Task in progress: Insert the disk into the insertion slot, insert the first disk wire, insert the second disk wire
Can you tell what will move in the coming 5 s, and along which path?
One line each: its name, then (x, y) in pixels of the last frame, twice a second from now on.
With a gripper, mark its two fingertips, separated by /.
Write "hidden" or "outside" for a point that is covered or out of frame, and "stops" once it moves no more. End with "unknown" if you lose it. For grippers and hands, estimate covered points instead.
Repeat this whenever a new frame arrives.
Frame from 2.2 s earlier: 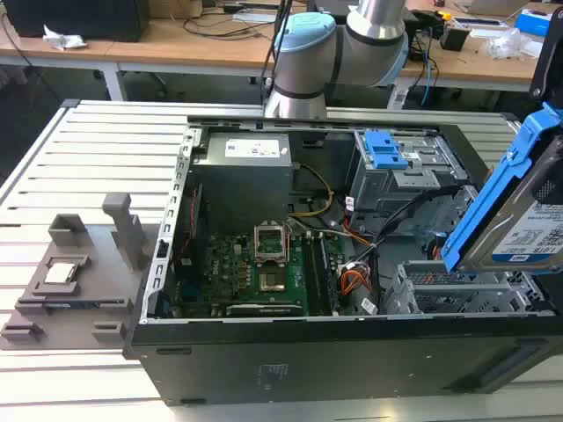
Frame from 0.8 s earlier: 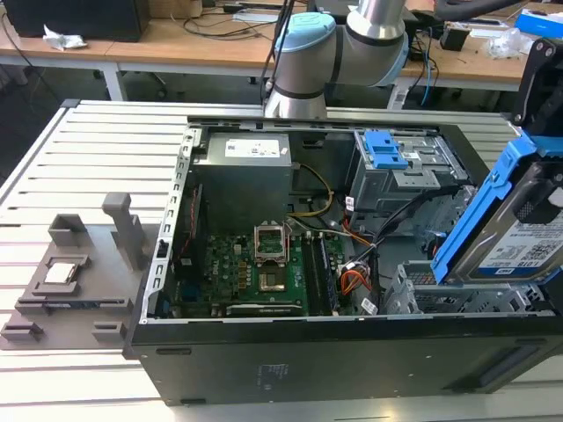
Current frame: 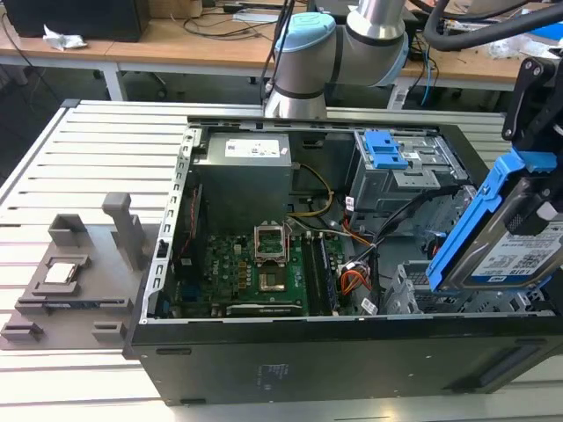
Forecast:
hard disk in blue caddy: (523, 226) (519, 230) (514, 232) (509, 230) (504, 228) (499, 226) (494, 223) (489, 226) (486, 229) (481, 234) (478, 238)
gripper: (506, 199)/(524, 224) (502, 204)/(519, 229) (498, 210)/(515, 234) (495, 208)/(511, 232) (491, 202)/(506, 226) (486, 199)/(500, 222) (478, 199)/(491, 222) (472, 202)/(485, 223) (468, 207)/(481, 229) (465, 212)/(478, 233) (463, 216)/(475, 237)

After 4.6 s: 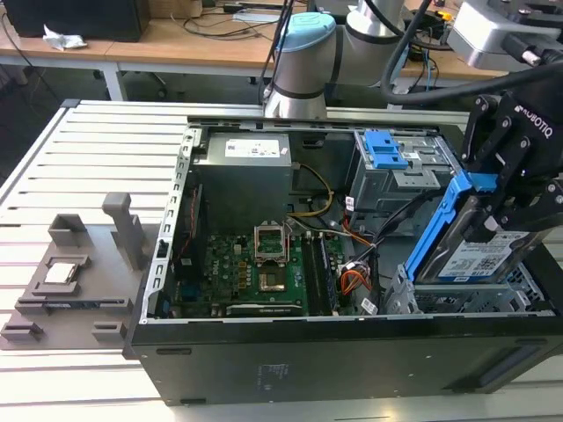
hard disk in blue caddy: (480, 235) (478, 238) (475, 242) (473, 245) (473, 245) (462, 264) (446, 295) (442, 301) stops
gripper: (465, 212)/(477, 234) (463, 216)/(474, 238) (460, 220)/(472, 242) (458, 223)/(469, 245) (458, 224)/(469, 246) (458, 224)/(469, 246) (457, 221)/(471, 248) (460, 229)/(466, 241) (463, 235)/(463, 235) (463, 236)/(464, 236) (476, 236)/(477, 237)

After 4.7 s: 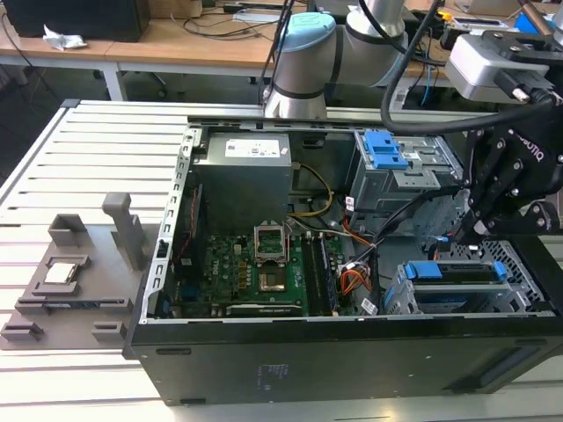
gripper: (468, 236)/(468, 237) (483, 237)/(483, 237) (490, 238)/(490, 239) (491, 241)/(491, 241) (489, 246)/(490, 246) (487, 251)/(487, 251) (484, 255)/(485, 256) stops

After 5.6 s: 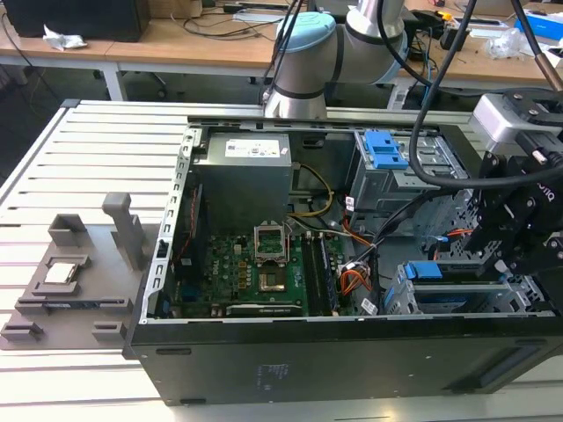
gripper: (477, 247)/(490, 271) (475, 247)/(492, 272) (475, 247)/(493, 272) (476, 245)/(494, 270) (480, 241)/(498, 265) (483, 238)/(501, 261) (487, 234)/(505, 257) (488, 226)/(507, 248) (489, 222)/(508, 244) (489, 220)/(508, 242) (486, 211)/(505, 232)

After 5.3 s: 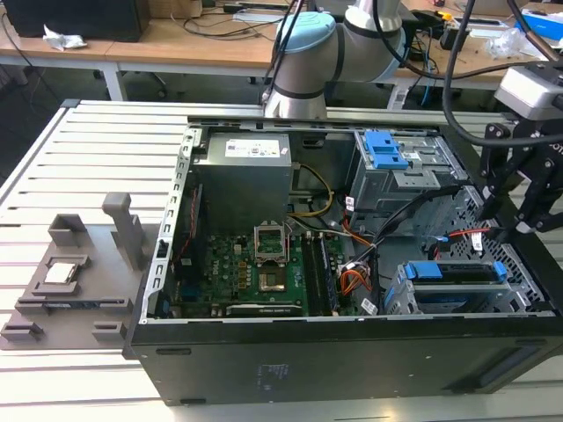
red-orange disk power wire with black connector: (467, 236) (467, 236) (467, 236) (467, 236) (467, 236) (468, 236) (467, 236) (463, 238) (458, 240) (454, 243) (453, 246)
gripper: (488, 215)/(508, 235) (490, 218)/(511, 238) (490, 221)/(511, 240) (489, 221)/(510, 241) (490, 223)/(507, 239) (496, 229)/(501, 233) (496, 229)/(501, 233) (497, 226)/(502, 230) (482, 230)/(487, 235) (480, 243)/(485, 248) (481, 256)/(486, 261)

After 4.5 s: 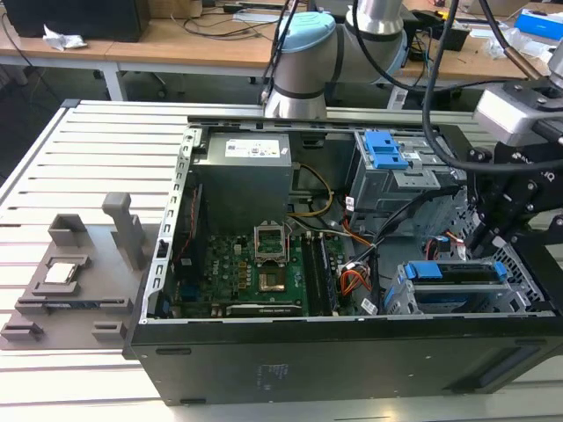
gripper: (480, 243)/(485, 248) (481, 256)/(486, 261) (478, 257)/(482, 263) (475, 253)/(478, 259) (472, 253)/(475, 258) (472, 253)/(475, 259) (473, 254)/(475, 260) (472, 255)/(475, 260) (473, 255)/(476, 261) (471, 259)/(474, 264) (470, 259)/(473, 265)

